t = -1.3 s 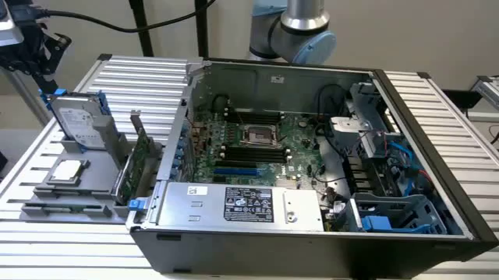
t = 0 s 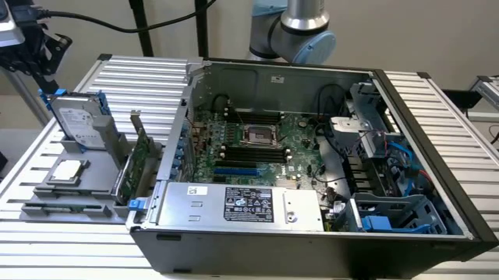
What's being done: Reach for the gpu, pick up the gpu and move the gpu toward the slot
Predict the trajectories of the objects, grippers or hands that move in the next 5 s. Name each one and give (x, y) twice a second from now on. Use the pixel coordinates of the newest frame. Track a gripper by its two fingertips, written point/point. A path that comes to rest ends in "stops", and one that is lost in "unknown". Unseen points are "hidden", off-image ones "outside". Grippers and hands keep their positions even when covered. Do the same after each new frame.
black two-finger gripper: (50, 94)/(55, 93) (61, 100)/(66, 99) (73, 106)/(78, 104) (84, 112)/(90, 110) (94, 119)/(100, 117) (105, 125)/(111, 124) (105, 125)/(111, 124) (105, 125)/(111, 124) (104, 125)/(112, 124) (97, 125)/(118, 124) (98, 128)/(121, 128)

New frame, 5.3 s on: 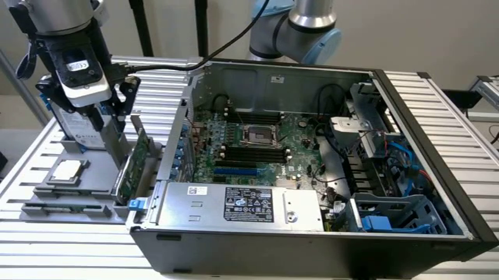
black two-finger gripper: (99, 131)/(122, 131) (101, 135)/(123, 135) (104, 140)/(125, 140) (107, 144)/(128, 144) (110, 149)/(131, 149) (114, 154)/(133, 154) (116, 159)/(136, 159) (119, 163)/(137, 163) (120, 165)/(139, 165) (122, 168)/(140, 168) (123, 169)/(141, 169)

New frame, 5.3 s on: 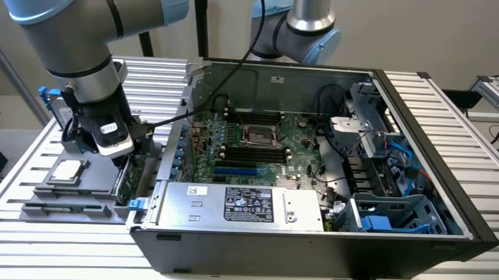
green graphics card: (133, 166) (133, 166) (133, 166) (132, 166) (132, 166) (131, 166) (130, 165) (129, 165) (126, 161) (123, 156) (121, 150)
black two-finger gripper: (123, 170)/(141, 170) (124, 170)/(139, 170) (124, 170)/(138, 170) (124, 170)/(136, 170) (125, 170)/(134, 170) (124, 169)/(133, 169) (123, 168)/(133, 167) (122, 166)/(132, 166) (119, 162)/(129, 162) (116, 154)/(126, 154) (114, 144)/(125, 144)

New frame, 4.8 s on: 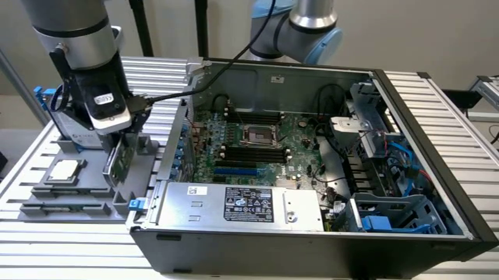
green graphics card: (122, 152) (121, 145) (121, 138) (122, 131) (129, 122) (136, 111) (147, 100) (160, 96) (177, 94) (197, 93) (211, 94)
black two-finger gripper: (114, 148)/(125, 148) (114, 137)/(126, 137) (115, 127)/(127, 127) (116, 117)/(129, 117) (123, 107)/(136, 107) (131, 96)/(144, 96) (143, 84)/(156, 84) (156, 79)/(169, 79) (173, 77)/(187, 77) (193, 76)/(207, 77) (207, 79)/(220, 80)

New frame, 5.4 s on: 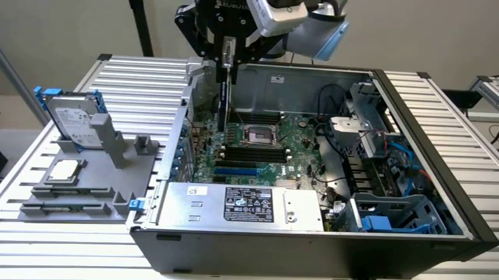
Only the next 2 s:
green graphics card: (225, 96) (237, 99) (250, 101) (263, 104) (276, 107)
black two-finger gripper: (220, 82)/(233, 83) (232, 85)/(245, 87) (245, 88)/(258, 90) (258, 92)/(270, 94) (270, 95)/(282, 97)

